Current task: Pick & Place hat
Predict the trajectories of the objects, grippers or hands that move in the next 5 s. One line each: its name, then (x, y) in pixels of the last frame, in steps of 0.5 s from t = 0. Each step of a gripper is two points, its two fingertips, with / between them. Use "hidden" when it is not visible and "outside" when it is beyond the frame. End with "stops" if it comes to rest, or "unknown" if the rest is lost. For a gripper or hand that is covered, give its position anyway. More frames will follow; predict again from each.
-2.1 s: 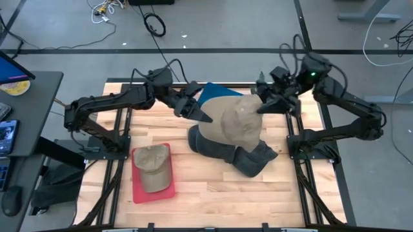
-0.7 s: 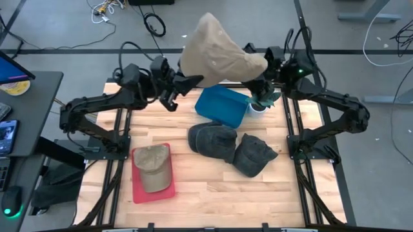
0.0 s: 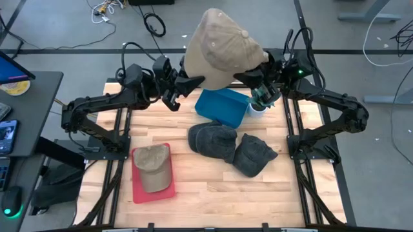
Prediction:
tan baseball cap: (221, 51) (231, 52) (223, 71) (214, 90) (206, 110) (206, 110) (206, 111) (206, 112) (189, 124) (172, 137) (163, 150)
robot's left gripper: (204, 73)/(203, 77) (214, 93)/(213, 98) (168, 83)/(167, 87) (172, 72)/(170, 84) (183, 84)/(179, 96) (185, 93)/(180, 105) (192, 104)/(187, 113) (187, 111)/(185, 113) (184, 114)/(184, 114) (168, 128)/(168, 128) (161, 141)/(160, 142)
robot's right gripper: (234, 76)/(234, 76) (243, 77)/(243, 76) (248, 93)/(247, 93) (230, 107)/(230, 107) (225, 118)/(225, 117) (226, 119)/(226, 118) (226, 118)/(225, 118) (226, 119)/(226, 119) (229, 122)/(225, 117) (238, 120)/(232, 112) (239, 123)/(234, 115)

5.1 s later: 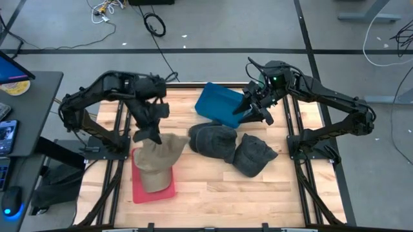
tan baseball cap: (161, 151) (162, 154) (166, 167) (161, 156) (153, 170) (153, 179) (153, 182) (154, 179) stops
robot's left gripper: (160, 143)/(160, 143) (166, 149)/(166, 150) (183, 167)/(183, 168) (159, 155)/(159, 156) (148, 167)/(148, 168) (153, 185)/(153, 186) (150, 186)/(150, 187) (153, 178)/(153, 179) (150, 169)/(151, 169) (150, 161)/(150, 161) (150, 161)/(151, 163)
robot's right gripper: (238, 122)/(233, 114) (238, 121)/(233, 113) (238, 122)/(233, 114) (238, 122)/(233, 114) (237, 121)/(232, 112) (236, 120)/(231, 112) (236, 120)/(231, 112) (236, 120)/(231, 112) (234, 119)/(230, 110) (231, 119)/(227, 111) (230, 119)/(227, 111)

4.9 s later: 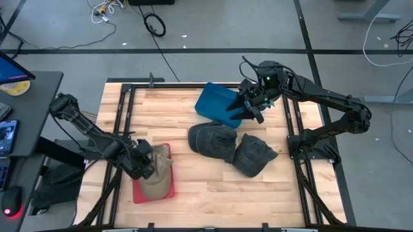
robot's left gripper: (150, 160)/(152, 162) (147, 163)/(153, 170) (150, 154)/(158, 162) (159, 140)/(166, 148) (180, 109)/(187, 114) (186, 119)/(195, 120) (183, 132)/(193, 134) (187, 136)/(198, 137) (190, 137)/(194, 138) (191, 135)/(191, 135) (192, 130)/(193, 130)
robot's right gripper: (230, 119)/(227, 111) (230, 119)/(227, 111) (231, 121)/(227, 113) (231, 122)/(227, 114) (240, 130)/(239, 124) (252, 127)/(254, 121) (250, 131)/(251, 123) (250, 132)/(251, 122) (250, 132)/(250, 122) stops

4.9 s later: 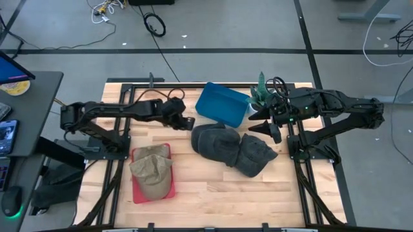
dark grey baseball cap: (220, 146) (220, 146) (221, 146) (223, 147) (220, 140) (217, 112) (214, 103) (212, 99) (215, 100) (219, 103) (222, 106)
robot's left gripper: (191, 128)/(191, 129) (194, 139)/(200, 140) (199, 141)/(205, 142) (206, 140)/(207, 140) (206, 135)/(206, 135) (194, 113)/(194, 113) (183, 103)/(183, 103) (183, 103)/(183, 103) (183, 104)/(183, 104) (183, 104)/(183, 105) (183, 100)/(183, 101)
robot's right gripper: (249, 129)/(249, 120) (249, 129)/(249, 119) (248, 129)/(248, 119) (248, 127)/(248, 117) (247, 125)/(248, 115) (246, 108)/(250, 99) (244, 96)/(251, 88) (233, 96)/(239, 89) (222, 99)/(222, 95) (226, 103)/(225, 102) (225, 101)/(224, 100)

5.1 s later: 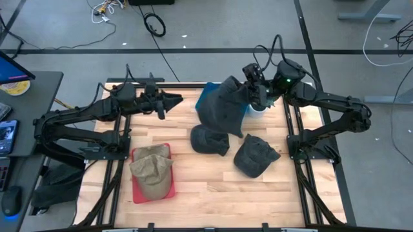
dark grey baseball cap: (223, 106) (213, 92) (212, 95) (217, 97) (217, 99) (217, 100) (218, 102) (219, 104) (220, 106) stops
robot's right gripper: (222, 97)/(222, 97) (214, 80)/(214, 80) (212, 80)/(212, 80) (213, 84)/(214, 85) (212, 88)/(213, 89) (213, 92)/(214, 92) (222, 95)/(222, 96) (227, 94)/(229, 95) (228, 96)/(229, 96) (230, 104)/(231, 104) (234, 101)/(235, 101)

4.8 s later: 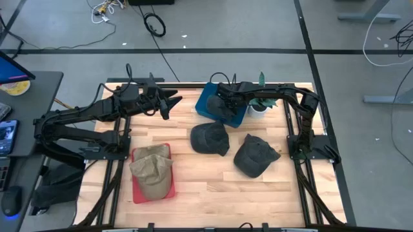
robot's left gripper: (178, 92)/(182, 97) (178, 92)/(182, 97) (178, 92)/(182, 97) (178, 91)/(182, 97) (178, 91)/(182, 97) (178, 91)/(182, 97) (178, 92)/(182, 97) (178, 92)/(182, 97) (174, 114)/(179, 115) (181, 123)/(187, 122) (188, 131)/(195, 129)
robot's right gripper: (234, 103)/(235, 103) (234, 98)/(235, 98) (233, 97)/(234, 97) (234, 97)/(235, 97) (235, 102)/(235, 101) (235, 105)/(239, 103) (226, 102)/(237, 97) (227, 95)/(239, 89) (235, 95)/(246, 88) (243, 110)/(253, 104) (235, 123)/(242, 117)

